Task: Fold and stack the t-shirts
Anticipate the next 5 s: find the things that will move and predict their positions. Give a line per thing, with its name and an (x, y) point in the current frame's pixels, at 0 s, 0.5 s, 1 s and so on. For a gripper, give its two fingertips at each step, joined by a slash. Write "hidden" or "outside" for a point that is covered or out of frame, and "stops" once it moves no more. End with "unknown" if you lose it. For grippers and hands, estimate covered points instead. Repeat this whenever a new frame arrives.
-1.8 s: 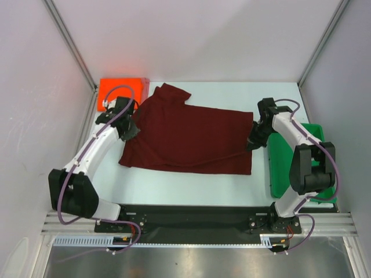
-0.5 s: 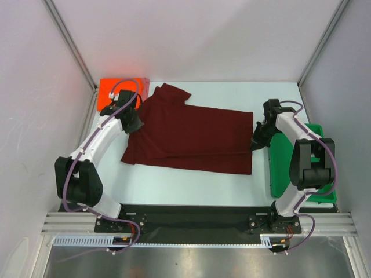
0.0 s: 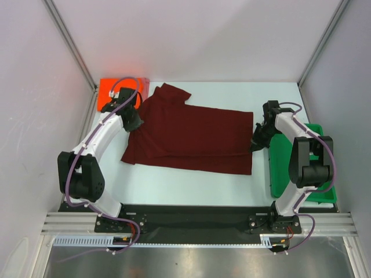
dark red t-shirt: (185, 134) (185, 134) (185, 135) (185, 140) (184, 147) (184, 149) (184, 149) (183, 151) (185, 158) stops
robot's left gripper: (136, 128)/(136, 128) (134, 127)/(134, 127) (131, 124)/(131, 124) (117, 161)/(117, 161) (104, 173)/(120, 158) (126, 119)/(145, 114) (138, 116)/(154, 114) (146, 128)/(146, 128) (134, 148)/(146, 144) (132, 105)/(143, 101) (134, 106)/(144, 103)
robot's right gripper: (250, 151)/(250, 151) (250, 153)/(250, 153) (249, 155)/(249, 155) (244, 183)/(244, 183) (237, 177)/(250, 182) (226, 130)/(238, 133) (227, 127)/(240, 131) (233, 126)/(245, 131) (236, 110)/(246, 117) (237, 103)/(243, 106) (238, 107)/(243, 109)

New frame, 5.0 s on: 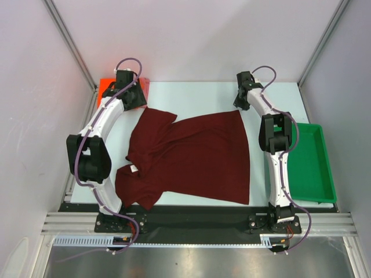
robot's left gripper: (134, 106)/(144, 103) (135, 106)/(144, 103) (136, 102)/(147, 99) (140, 106)/(149, 104) (145, 103)/(155, 102) (148, 102)/(155, 101) (152, 109)/(161, 106) (153, 111)/(162, 107) (156, 110)/(166, 105) (158, 110)/(161, 109) (160, 110)/(160, 110)
robot's right gripper: (238, 107)/(242, 109) (238, 109)/(241, 111) (239, 111)/(239, 111) (247, 130)/(247, 130) (254, 145)/(254, 145) (260, 147)/(260, 147) (261, 152)/(261, 152) (261, 163)/(261, 163) stops

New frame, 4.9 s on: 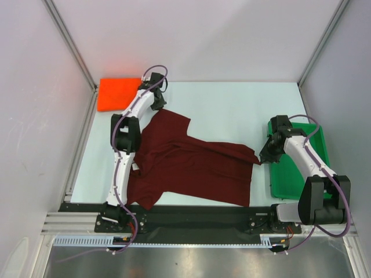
dark red t-shirt: (184, 164) (183, 164) (183, 152) (186, 136) (158, 123) (146, 158) (162, 187) (192, 180) (196, 161) (196, 149) (196, 147)
robot's left gripper: (160, 110)/(160, 110) (155, 114)/(155, 114) (147, 79)/(147, 79) (123, 62)/(123, 62) (46, 47)/(46, 47) outside outside (147, 73)/(147, 73) (158, 73)/(158, 73) (157, 64)/(157, 64) (156, 78)/(156, 78)
robot's right gripper: (262, 162)/(262, 162) (261, 155)/(261, 155) (258, 123)/(258, 123) (263, 91)/(263, 91) (289, 77)/(289, 77) (330, 108)/(330, 108) (303, 106)/(303, 106) (264, 114)/(264, 114) (254, 98)/(254, 98) (257, 89)/(257, 89) (255, 93)/(255, 93)

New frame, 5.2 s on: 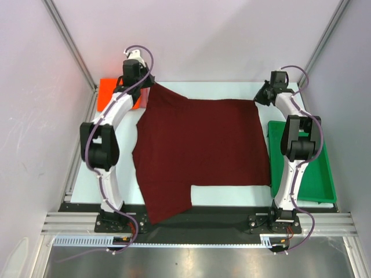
dark red t-shirt: (196, 147) (196, 151) (197, 157) (196, 161) (196, 161) (196, 162) (196, 162) (196, 162) (196, 162) (196, 162) (189, 160)
robot's left gripper: (153, 78)/(153, 78) (143, 94)/(143, 94) (134, 111)/(134, 111) (137, 131)/(137, 131) (128, 154)/(140, 147) (133, 137)/(144, 131) (134, 119)/(141, 115) (139, 119)/(143, 116) (140, 120)/(144, 118) (141, 118)/(141, 118) (126, 124)/(126, 124)
robot's right gripper: (255, 99)/(255, 99) (261, 105)/(261, 105) (267, 111)/(267, 111) (264, 133)/(264, 133) (260, 135)/(268, 139) (255, 119)/(264, 123) (254, 117)/(262, 120) (256, 117)/(264, 120) (258, 117)/(265, 120) (257, 117)/(265, 121) (250, 119)/(260, 123)

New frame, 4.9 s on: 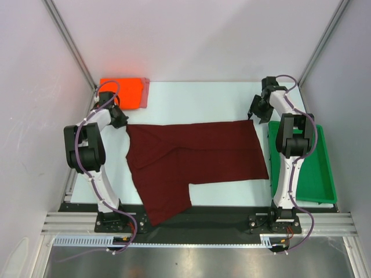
robot's right gripper: (250, 119)/(260, 123) (247, 121)/(256, 125) (245, 120)/(253, 123) (245, 122)/(251, 125) (249, 122)/(249, 122) (251, 119)/(251, 119) (250, 115)/(251, 116) (247, 114)/(250, 115) (249, 117)/(250, 118) (250, 114)/(250, 114) (248, 110)/(255, 114)

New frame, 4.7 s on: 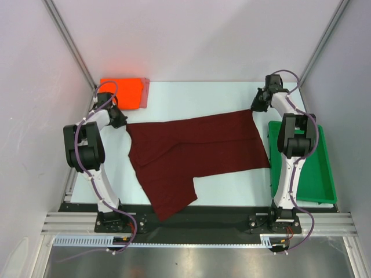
dark red t-shirt: (192, 153) (192, 154) (192, 154) (192, 154) (192, 154) (192, 154) (192, 154) (192, 154) (189, 154) (177, 154) (174, 153)
robot's left gripper: (126, 123)/(126, 123) (114, 130)/(127, 122) (153, 130)/(163, 127) (163, 136)/(170, 134) (167, 139)/(168, 139) (174, 155)/(174, 155) (173, 152)/(182, 152) (153, 156)/(160, 152) (141, 154)/(148, 147) (123, 153)/(133, 144) (122, 162)/(134, 154)
robot's right gripper: (251, 110)/(251, 110) (249, 110)/(261, 115) (238, 113)/(253, 118) (237, 127)/(252, 132) (235, 127)/(250, 132) (235, 133)/(249, 139) (239, 136)/(252, 142) (240, 146)/(253, 150) (242, 151)/(255, 156) (243, 155)/(256, 160) (246, 164)/(258, 168)

